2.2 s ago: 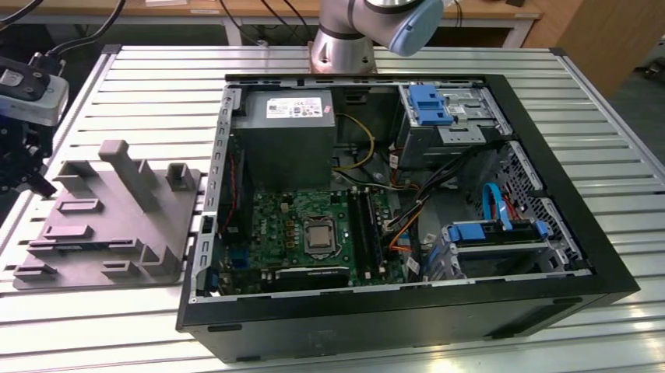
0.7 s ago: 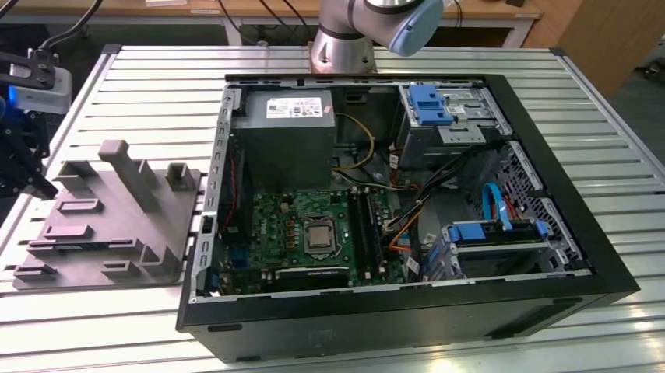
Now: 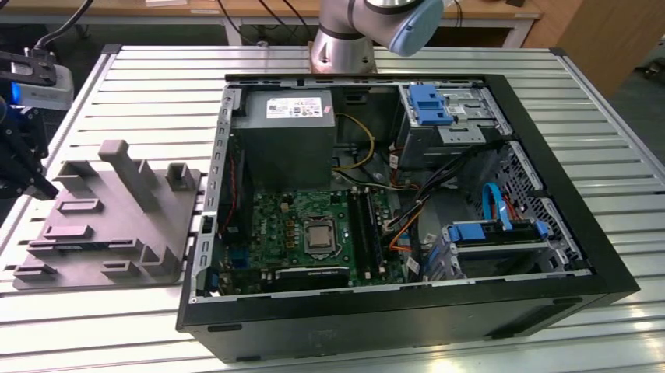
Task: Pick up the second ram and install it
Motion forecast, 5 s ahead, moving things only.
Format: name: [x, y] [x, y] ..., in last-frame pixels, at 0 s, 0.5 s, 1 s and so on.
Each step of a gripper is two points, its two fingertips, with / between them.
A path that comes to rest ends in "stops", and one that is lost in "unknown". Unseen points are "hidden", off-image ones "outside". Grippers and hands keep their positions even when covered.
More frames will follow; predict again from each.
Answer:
gripper: [56, 205]/[56, 206] [56, 206]/[56, 206] [58, 208]/[58, 208] [59, 211]/[59, 211] [60, 214]/[60, 214] [61, 217]/[61, 217] [62, 221]/[62, 221] [62, 225]/[62, 225] [64, 229]/[64, 229] [66, 232]/[66, 232] [67, 233]/[67, 233]

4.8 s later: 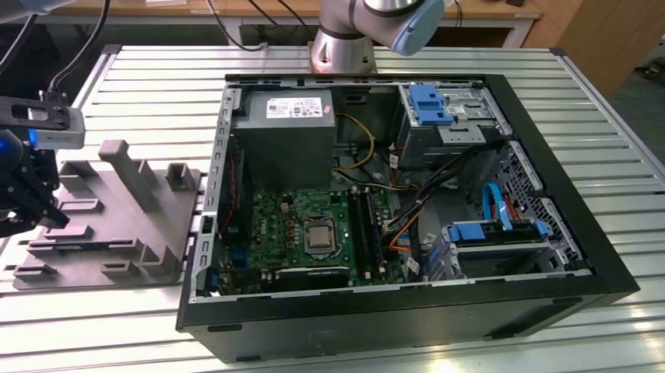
gripper: [67, 233]/[67, 233] [67, 234]/[67, 234] [69, 235]/[69, 236] [70, 237]/[70, 238] [71, 240]/[71, 240] [73, 242]/[73, 243] [74, 245]/[74, 245] [76, 247]/[76, 247] [78, 249]/[77, 249] stops

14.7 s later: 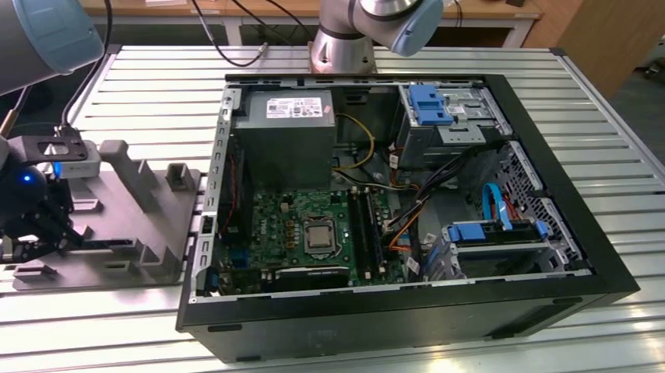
RAM stick: [81, 245] [81, 245] [81, 244] [79, 243] [76, 241] [73, 237] [70, 234] [65, 230] [60, 225] [54, 220] [49, 214]
gripper: [82, 250]/[82, 252] [82, 250]/[82, 252] [82, 250]/[82, 252] [81, 249]/[80, 250] [78, 247]/[78, 249] [75, 244]/[74, 246] [70, 241]/[70, 242] [67, 238]/[66, 240] [65, 237]/[64, 238] [59, 232]/[59, 234] [52, 226]/[51, 228]

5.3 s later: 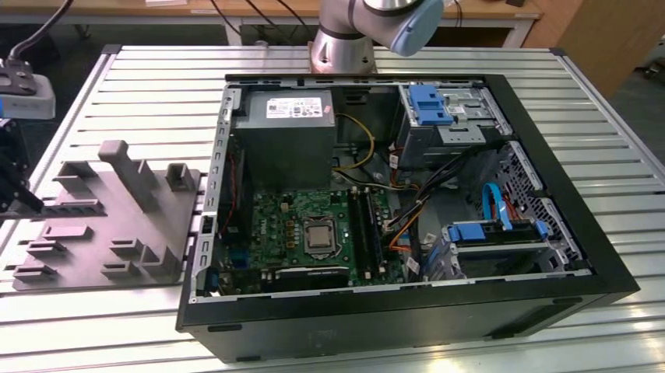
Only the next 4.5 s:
RAM stick: [46, 211] [39, 203] [33, 195] [27, 185] [23, 178] [19, 171] [15, 163] [13, 157] [11, 152] [9, 148]
gripper: [43, 219]/[42, 221] [33, 212]/[32, 213] [22, 203]/[22, 205] [12, 195]/[11, 197] [0, 186]/outside outside outside outside outside outside

